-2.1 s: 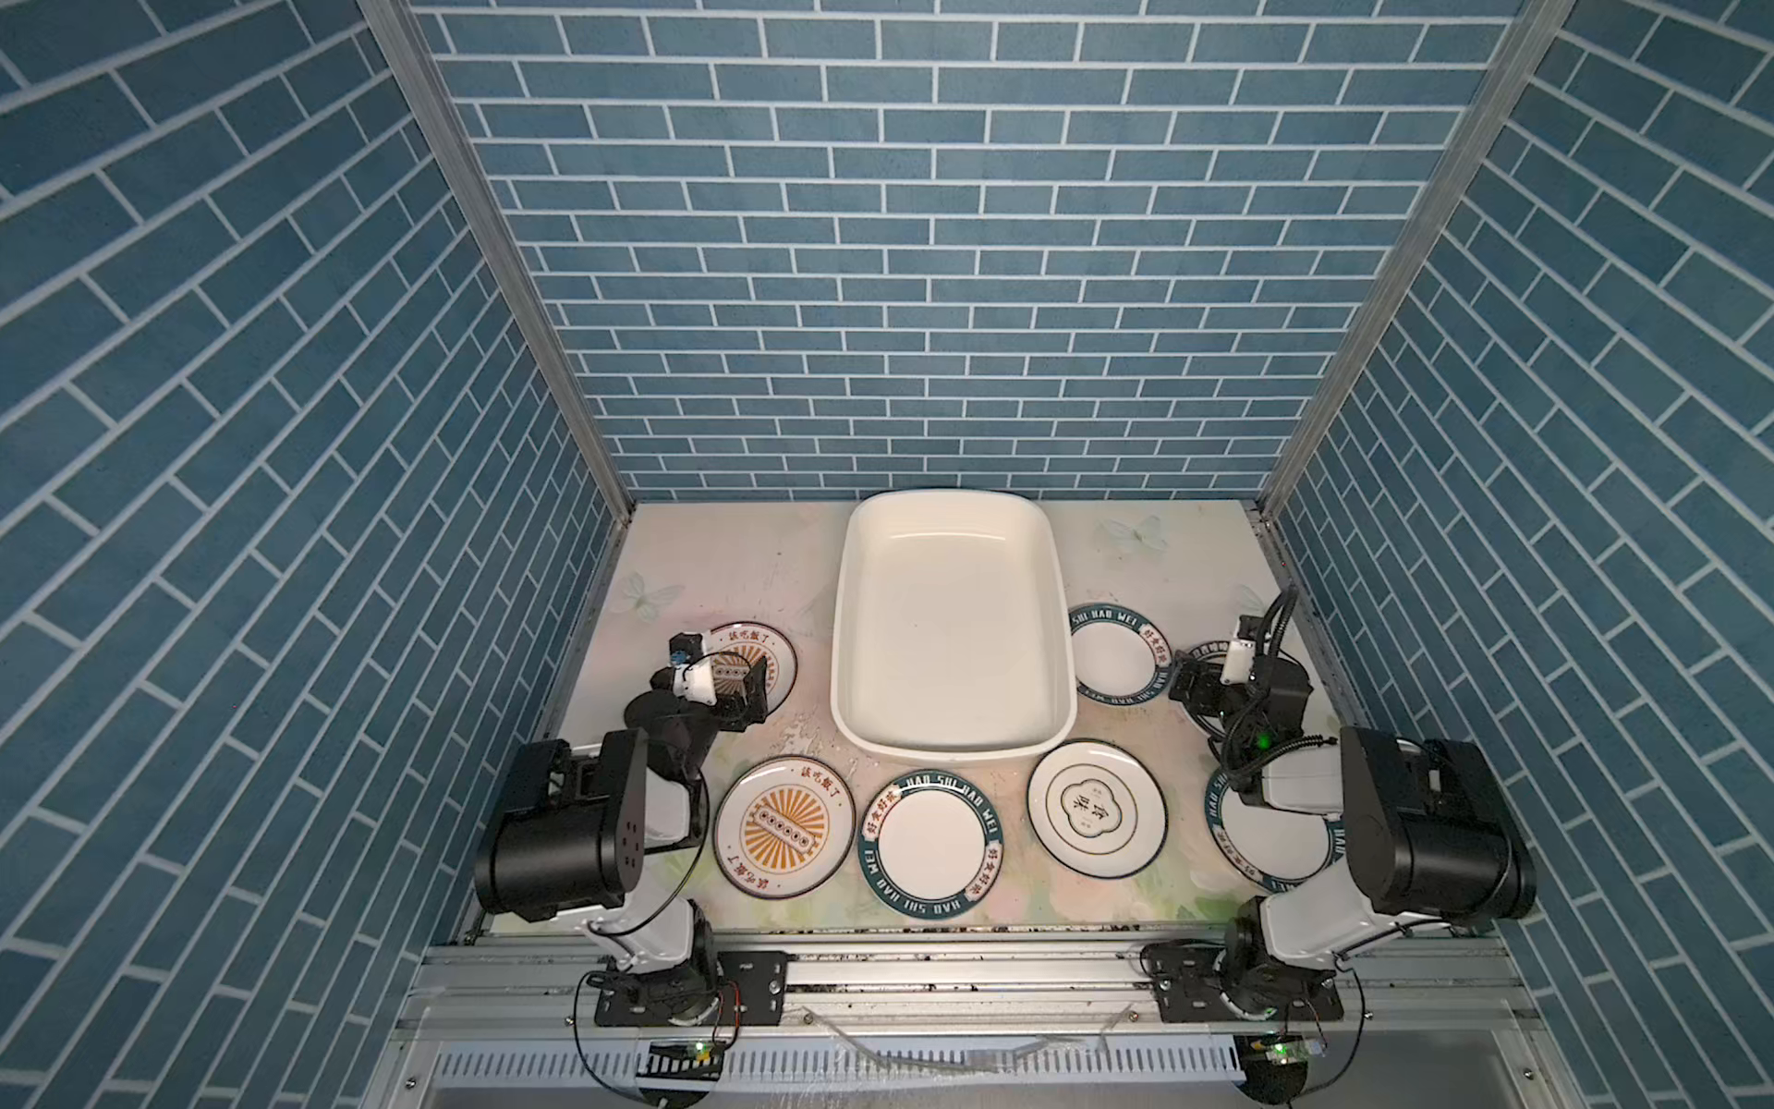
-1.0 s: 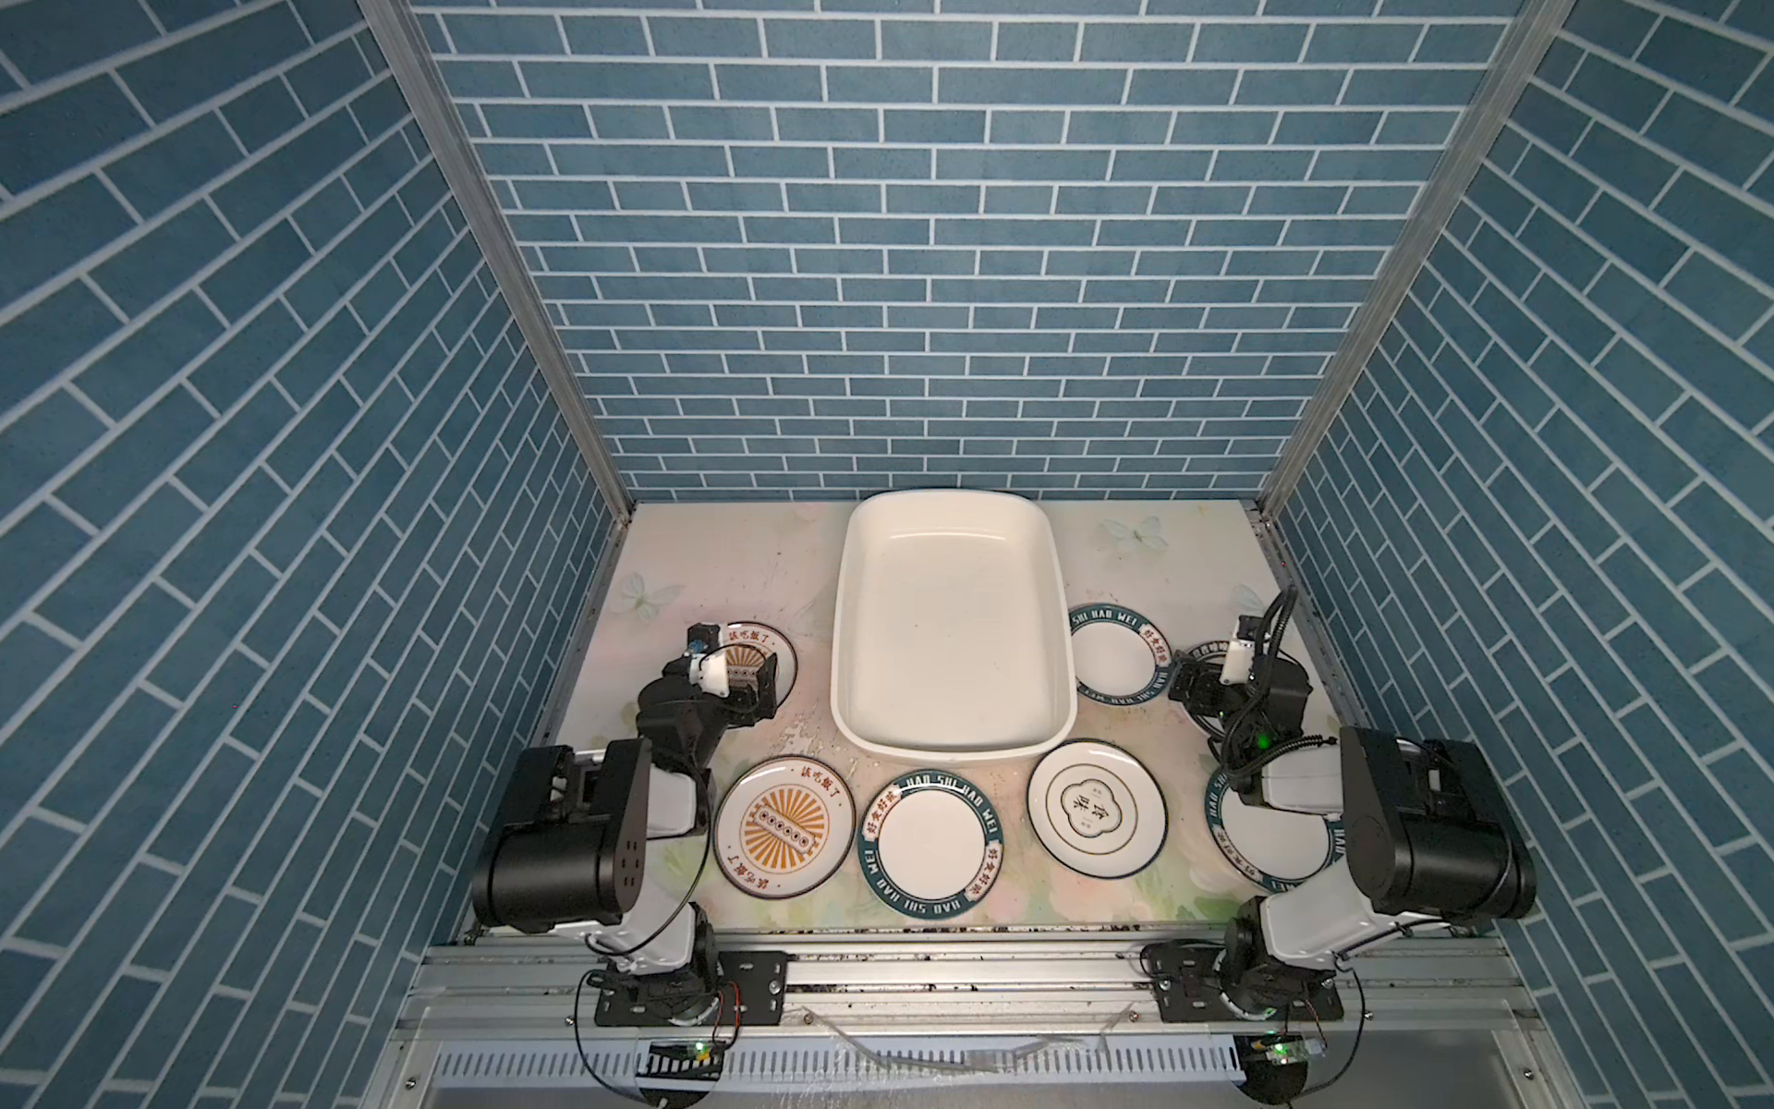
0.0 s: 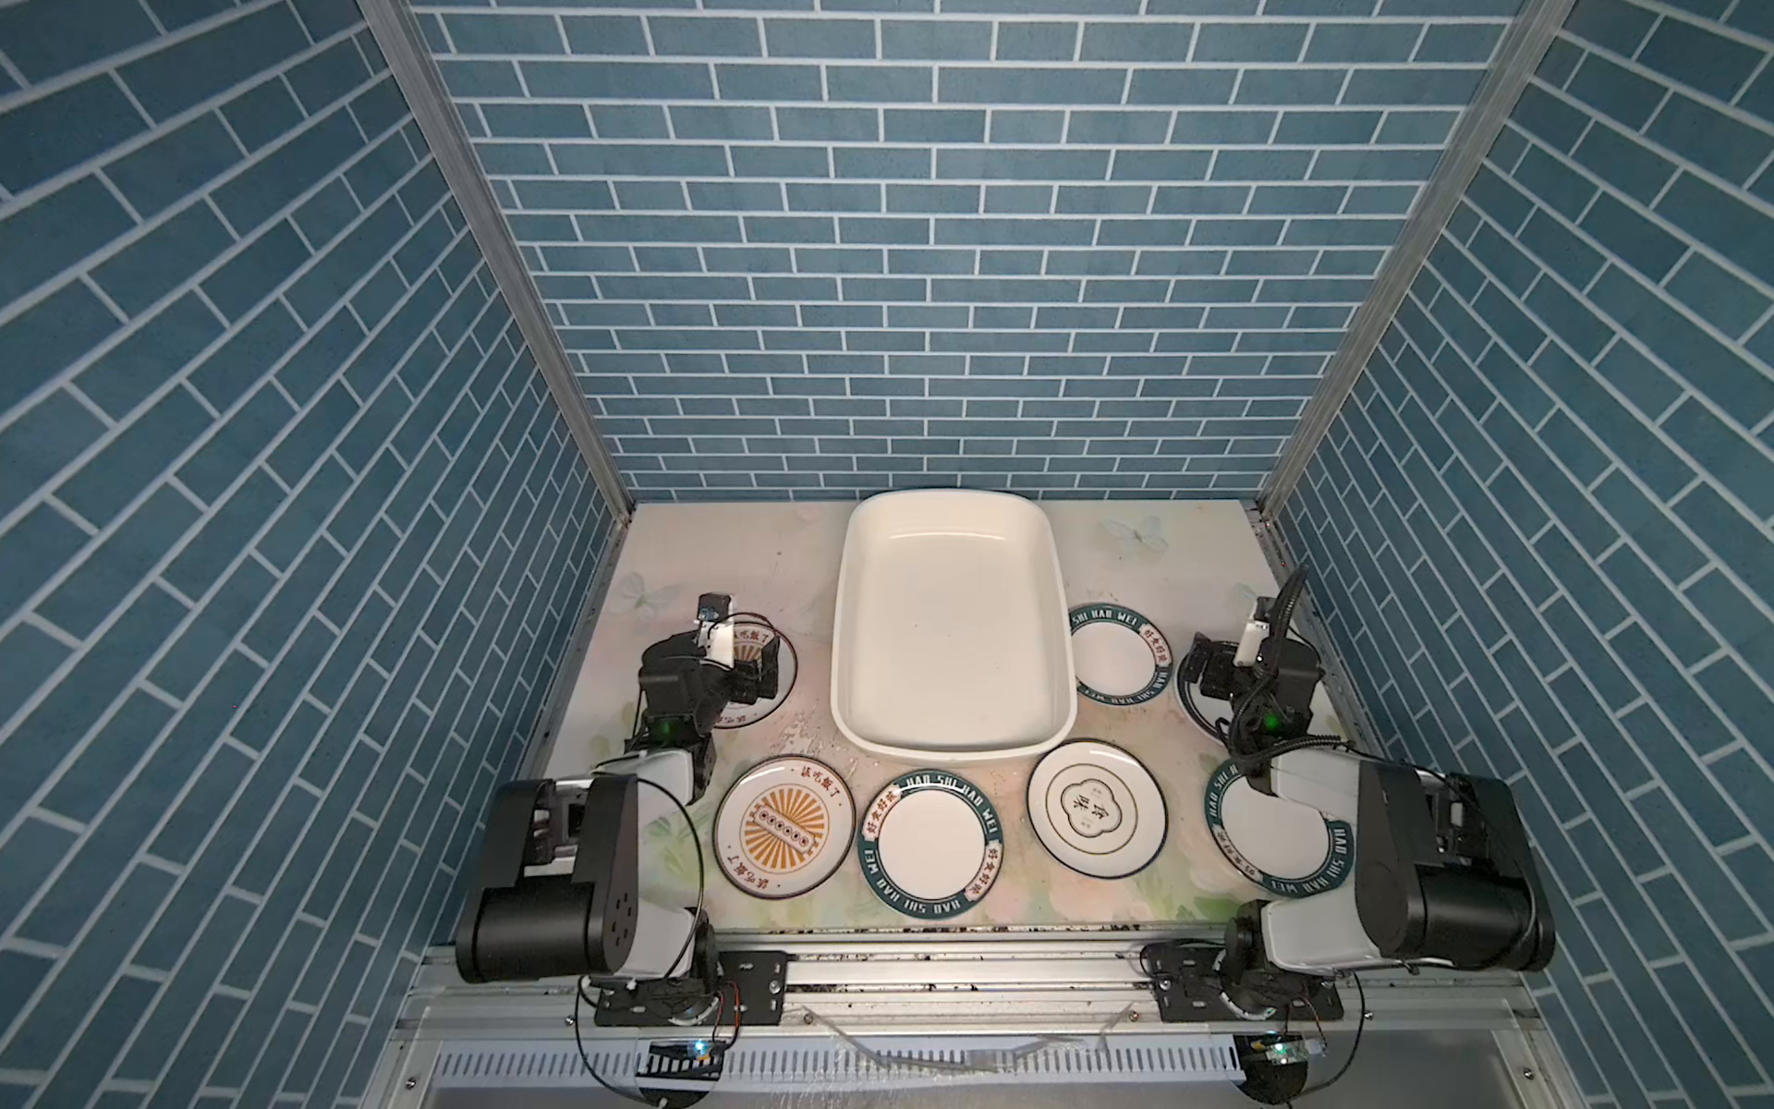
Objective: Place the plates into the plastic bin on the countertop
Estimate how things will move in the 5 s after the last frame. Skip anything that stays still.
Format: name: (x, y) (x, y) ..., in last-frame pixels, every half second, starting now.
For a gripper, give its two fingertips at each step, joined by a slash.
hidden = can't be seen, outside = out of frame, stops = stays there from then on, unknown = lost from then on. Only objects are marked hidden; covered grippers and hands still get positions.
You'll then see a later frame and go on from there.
small plate with green lettered rim: (1114, 654) (1114, 654) (1114, 654) (1114, 654) (1114, 654) (1114, 654) (1113, 652) (1108, 642) (1106, 635) (1115, 622) (1140, 583)
robot's left gripper: (712, 632)/(778, 642) (701, 591)/(770, 604) (710, 573)/(779, 591) (747, 571)/(811, 596) (773, 550)/(834, 572) (791, 558)/(848, 573) stops
robot's right gripper: (1197, 638)/(1265, 651) (1232, 585)/(1296, 620) (1196, 649)/(1236, 686) (1167, 676)/(1198, 717) (1149, 695)/(1173, 735) (1138, 702)/(1156, 735) (1127, 686)/(1140, 710) (1123, 673)/(1129, 687) (1128, 673)/(1129, 676) (1135, 667)/(1135, 669) (1173, 617)/(1174, 619)

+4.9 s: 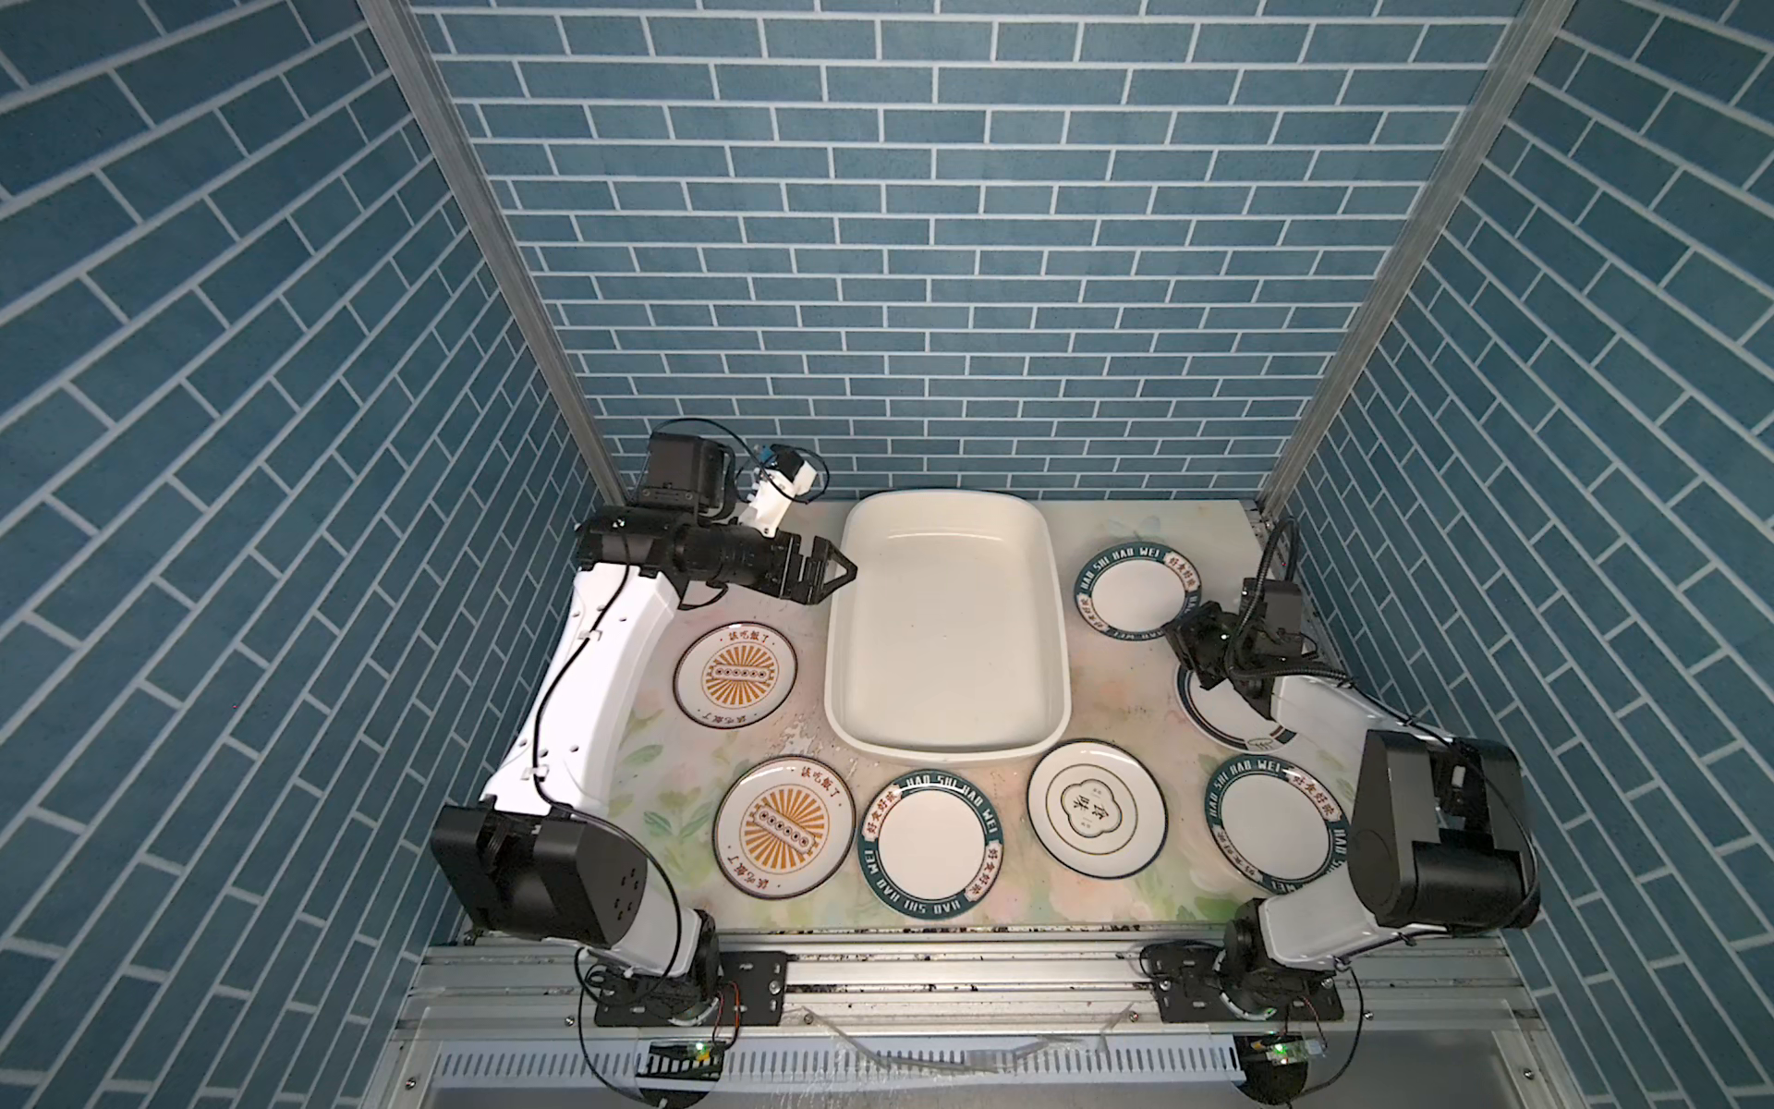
small plate with green lettered rim: (1136, 591) (1153, 554) (1051, 516) (972, 545) (934, 552) (931, 564) stops
robot's right gripper: (1164, 627)/(1165, 629) (1184, 588)/(1185, 589) (1094, 541)/(1095, 542) (1006, 565)/(1007, 566) (967, 576)/(968, 577) (960, 585)/(961, 586) (958, 586)/(960, 588) (956, 583)/(960, 587) (954, 586)/(961, 592) stops

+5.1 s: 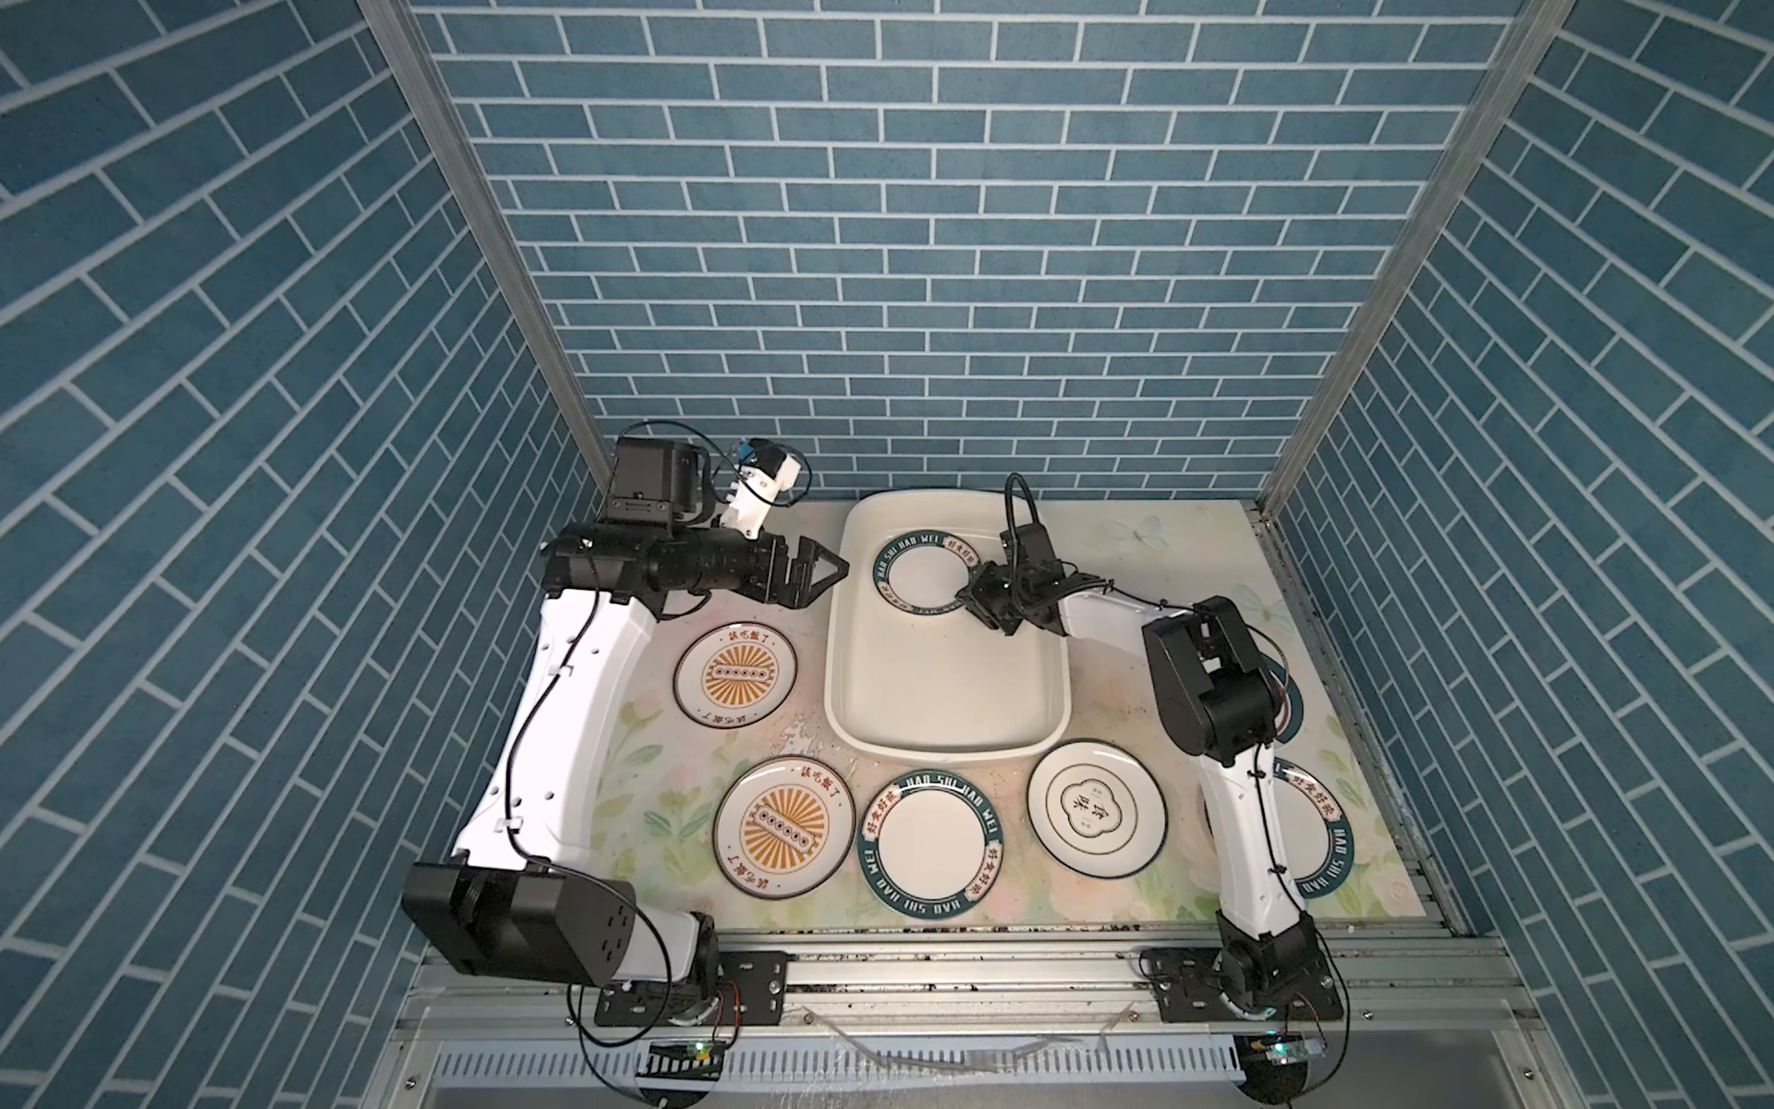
small plate with green and red rim: (1239, 693) (1239, 693) (1239, 693) (1239, 693) (1239, 693) (1239, 693) (1239, 693) (1237, 691) (1227, 680) (1216, 668) (1203, 656)
robot's right gripper: (955, 594)/(964, 603) (957, 598)/(968, 608) (957, 575)/(970, 586) (1047, 535)/(1071, 549) (1200, 649)/(1230, 671) (1258, 688)/(1291, 719) (1291, 713)/(1320, 748) (1288, 713)/(1313, 749) (1269, 709)/(1289, 740) (1246, 689)/(1260, 712) (1235, 685)/(1243, 700)

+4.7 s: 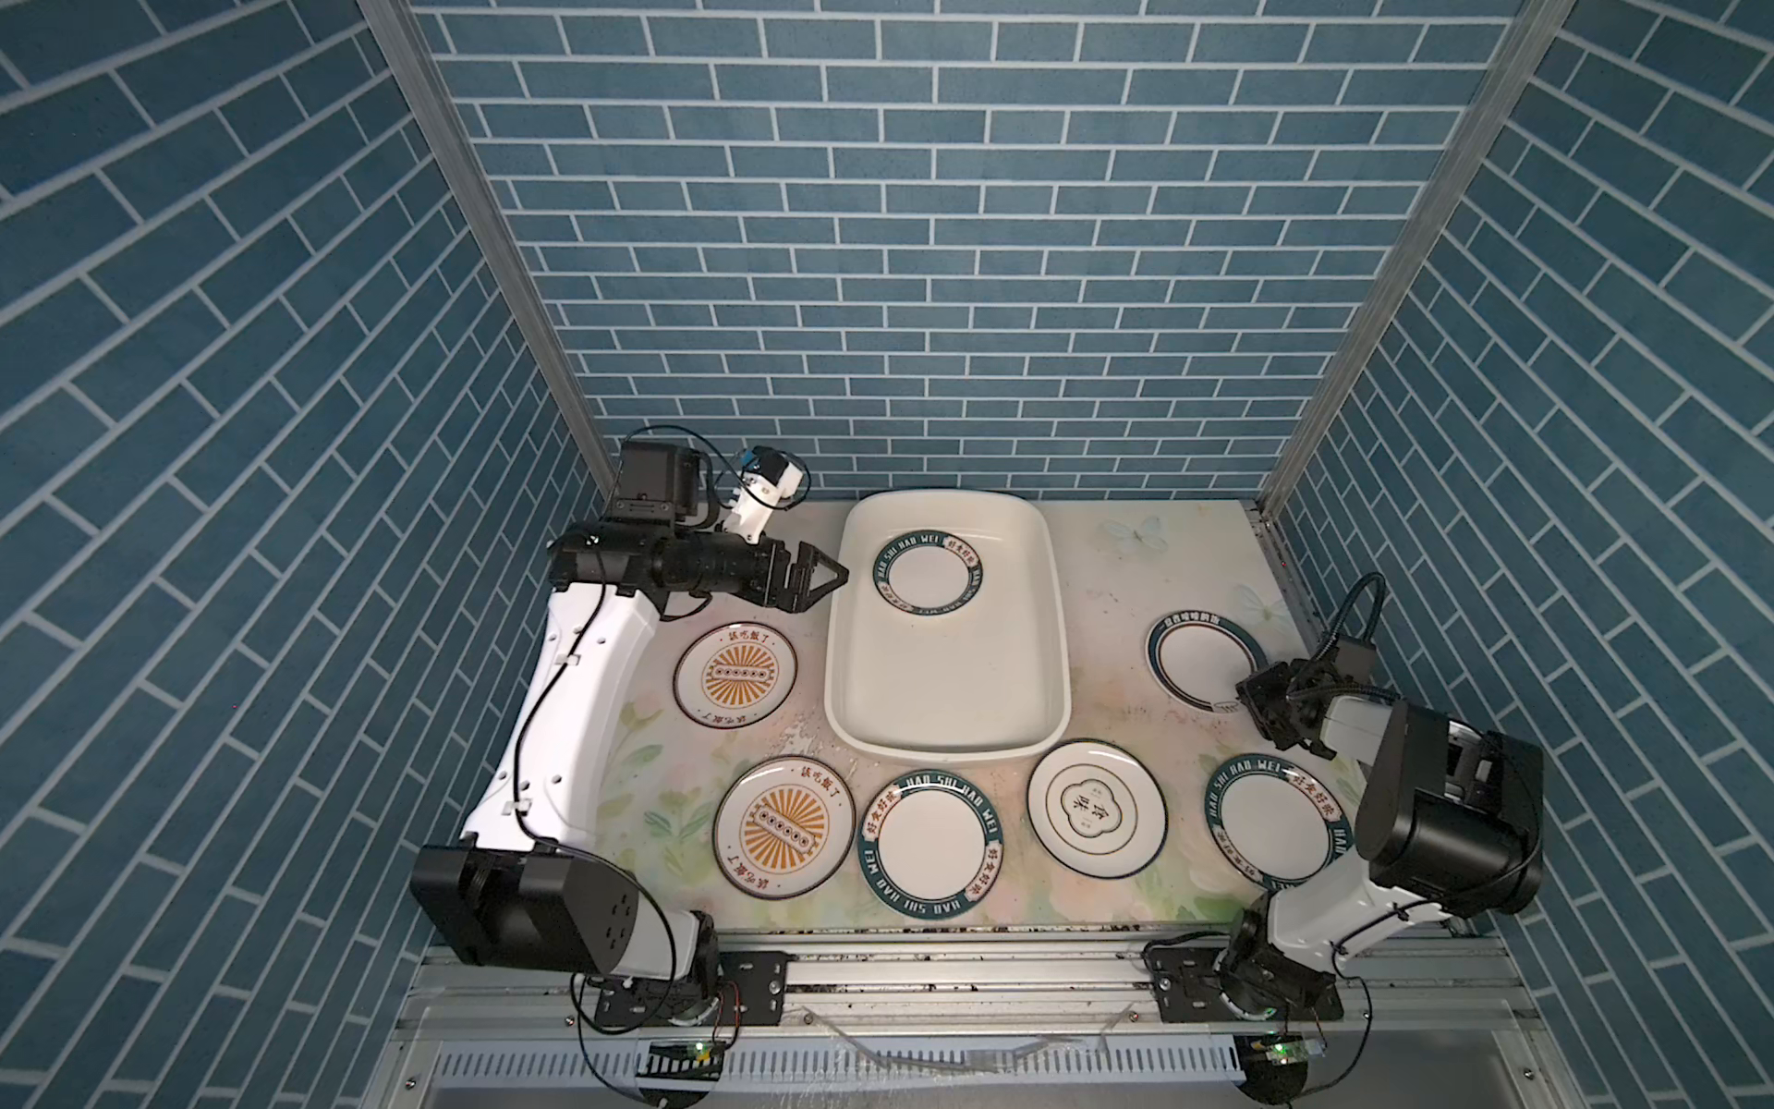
small plate with green and red rim: (1209, 660) (1199, 653) (1195, 646) (1195, 646) (1195, 625) (1166, 574) (1075, 532) (990, 534) (935, 546) (936, 562) (933, 566)
robot's right gripper: (1238, 685)/(1249, 704) (1234, 683)/(1239, 694) (1230, 684)/(1232, 688) (1232, 677)/(1232, 679) (1242, 661)/(1242, 663) (1225, 609)/(1226, 610) (1131, 547)/(1132, 548) (1008, 539)/(1009, 540) (982, 550)/(983, 551) (978, 564)/(979, 565) (974, 573)/(975, 574)

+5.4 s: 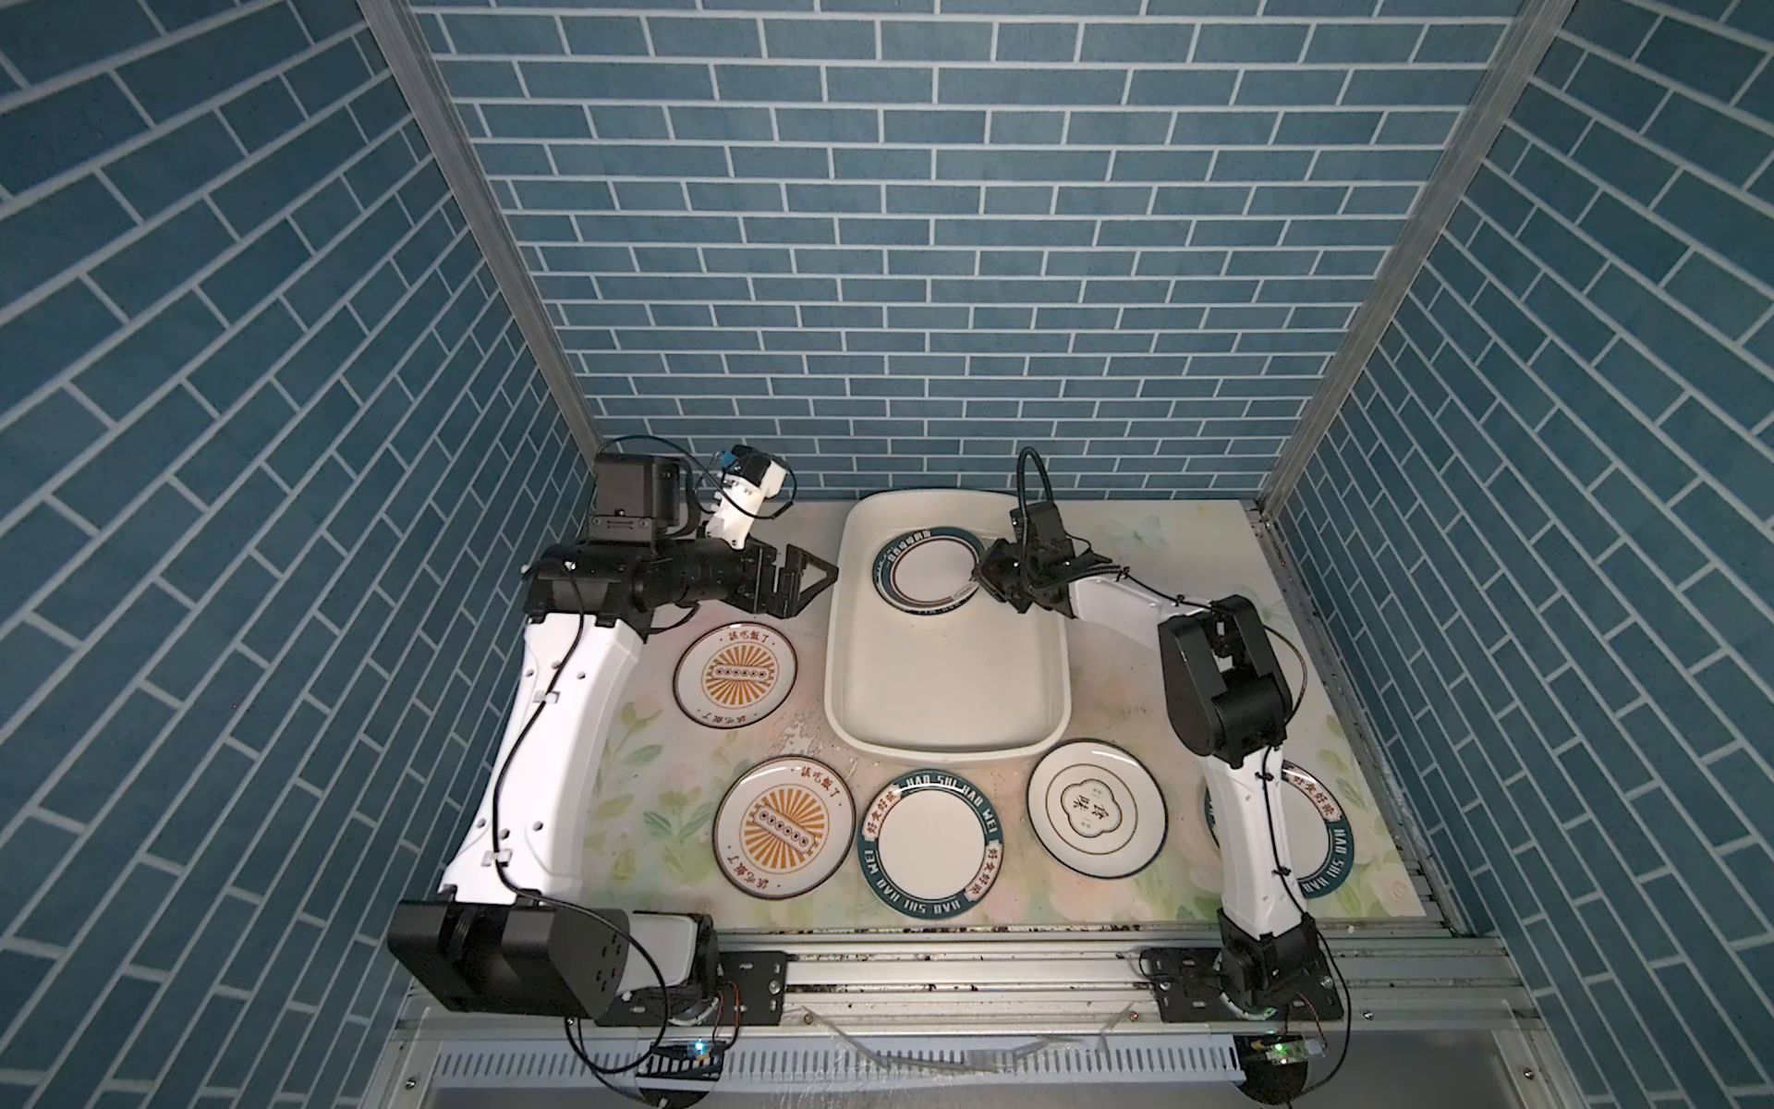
robot's left gripper: (776, 554)/(835, 573) (775, 553)/(834, 573) (774, 555)/(832, 574) (774, 554)/(832, 572) (772, 554)/(830, 571) (761, 556)/(821, 568) (718, 565)/(782, 562) (676, 589)/(735, 569) (743, 588)/(793, 586) (794, 585)/(840, 593) (797, 584)/(844, 591)
robot's right gripper: (974, 573)/(975, 574) (972, 573)/(976, 578) (971, 574)/(977, 580) (971, 578)/(979, 586) (971, 581)/(980, 590) (971, 584)/(978, 590) (969, 586)/(978, 593) (986, 530)/(998, 539) (1106, 593)/(1127, 608) (1227, 719)/(1268, 770) (1234, 733)/(1279, 783)

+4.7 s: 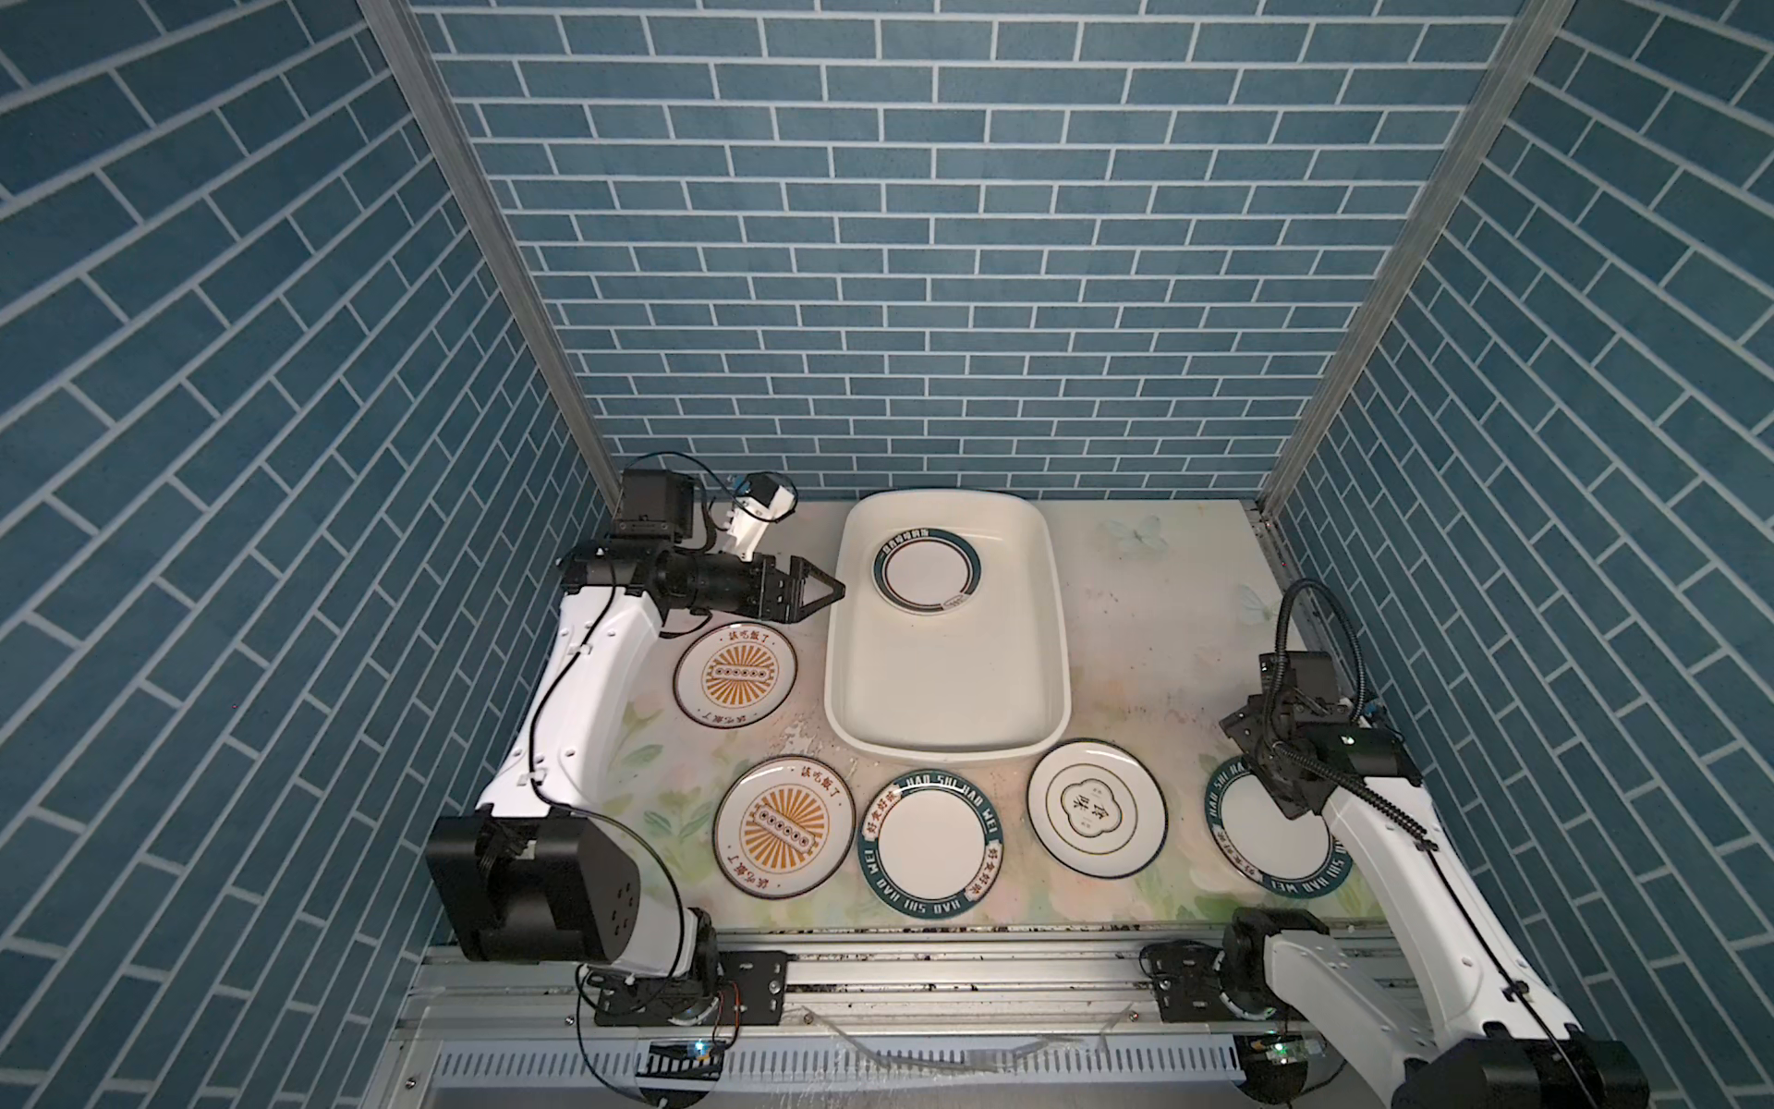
large plate with green lettered rim: (1278, 823) (1278, 823) (1278, 823) (1278, 823) (1278, 823) (1278, 821) (1257, 785) (1235, 750) (1210, 716) (1183, 687) (1164, 665)
robot's right gripper: (1247, 727)/(1287, 780) (1260, 736)/(1310, 799) (1307, 796)/(1343, 876) (1310, 828)/(1336, 909) (1299, 833)/(1322, 913) (1294, 823)/(1316, 896) (1286, 806)/(1305, 870) (1264, 768)/(1287, 821) (1218, 722)/(1244, 764) (1182, 687)/(1203, 720) (1178, 684)/(1195, 714)

